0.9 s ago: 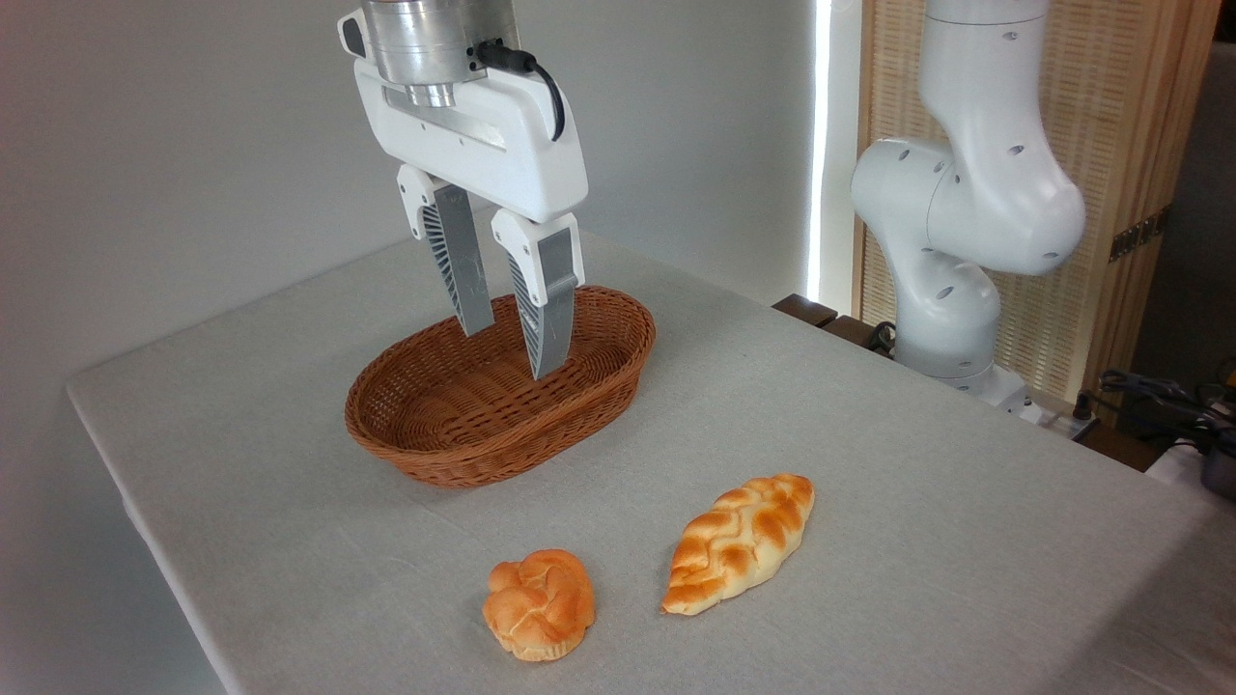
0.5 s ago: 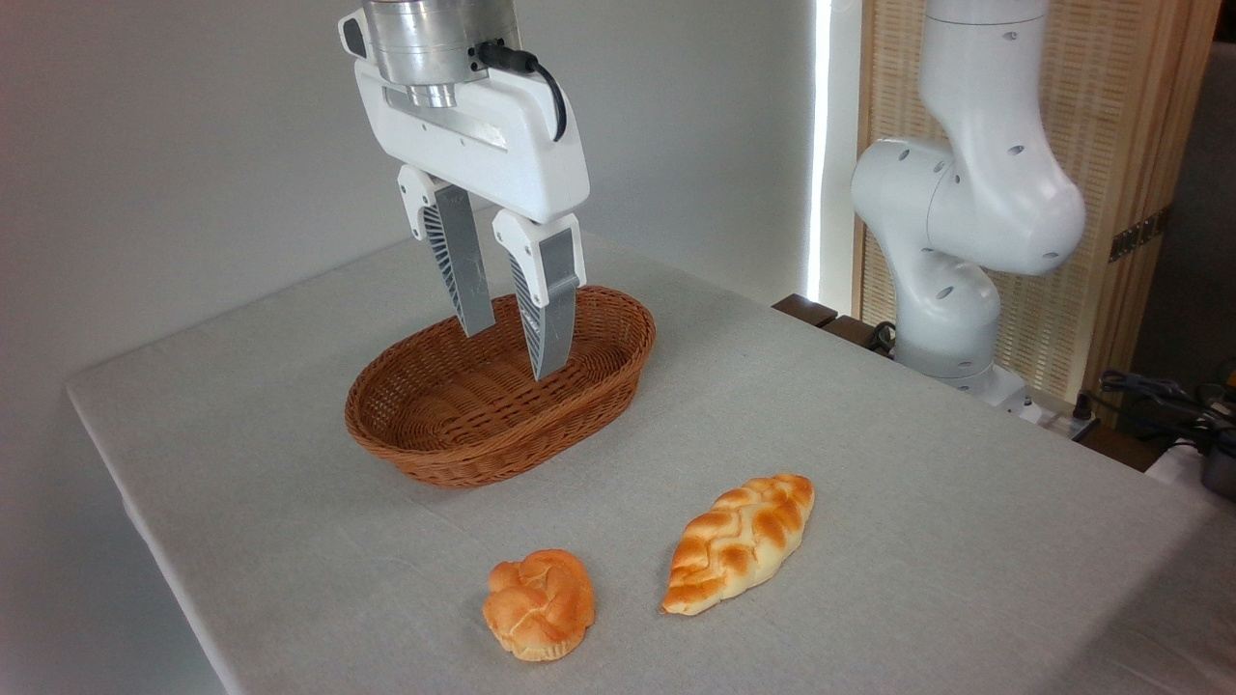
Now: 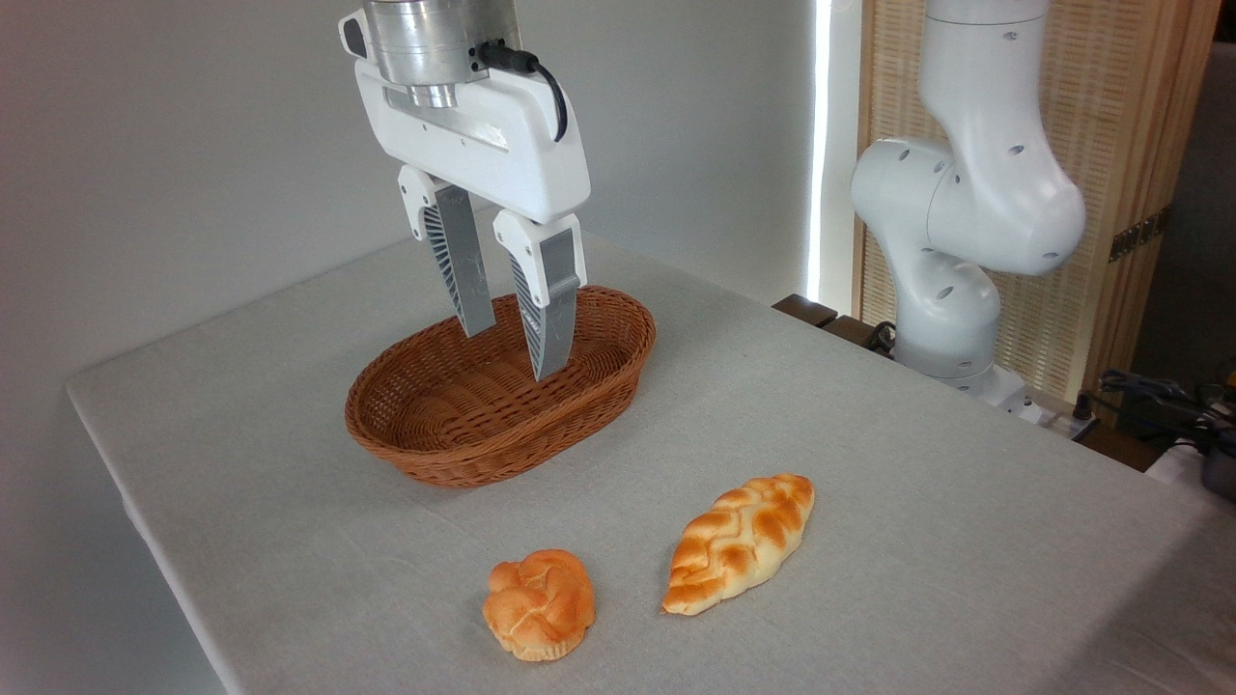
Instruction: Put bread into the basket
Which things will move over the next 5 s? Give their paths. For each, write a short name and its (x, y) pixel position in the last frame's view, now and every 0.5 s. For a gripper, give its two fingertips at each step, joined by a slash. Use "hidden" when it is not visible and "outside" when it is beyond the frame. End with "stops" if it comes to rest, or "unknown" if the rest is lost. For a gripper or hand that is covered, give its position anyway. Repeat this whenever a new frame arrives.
long braided bread: (740, 543) (740, 543) (740, 543) (740, 543) (740, 543) (740, 543) (740, 543) (740, 543) (734, 541) (664, 498) (510, 402)
robot gripper: (479, 332)/(547, 376) (481, 332)/(548, 376) (536, 338)/(606, 382) (600, 383)/(671, 422) (672, 462)/(745, 503) (715, 502)/(789, 547) (724, 508)/(798, 554) (729, 512)/(792, 551) (729, 509)/(781, 540) (662, 465)/(709, 493) (511, 373)/(549, 399)

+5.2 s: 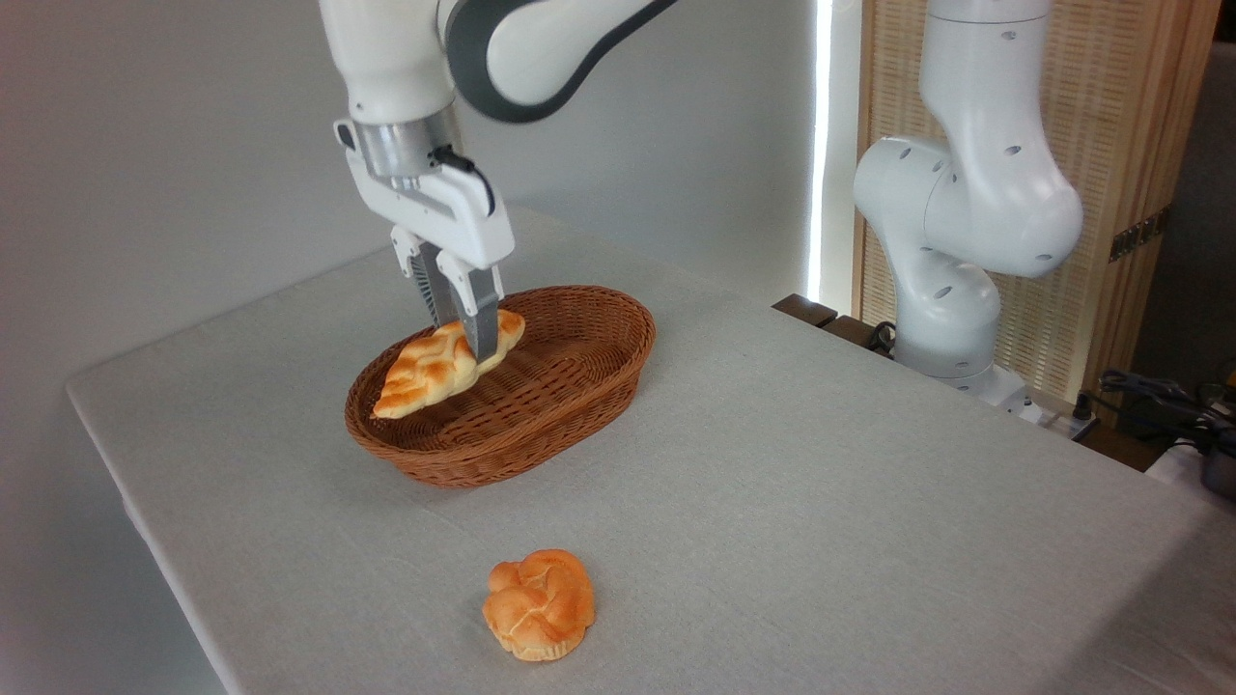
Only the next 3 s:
long braided bread: (448, 363) (454, 378) (460, 393) (465, 407) stops
robot gripper: (450, 336)/(485, 361) (442, 329)/(483, 360) (435, 323)/(482, 360) (427, 317)/(481, 359) (444, 313)/(502, 358) (462, 310)/(522, 357) (479, 307)/(543, 355)

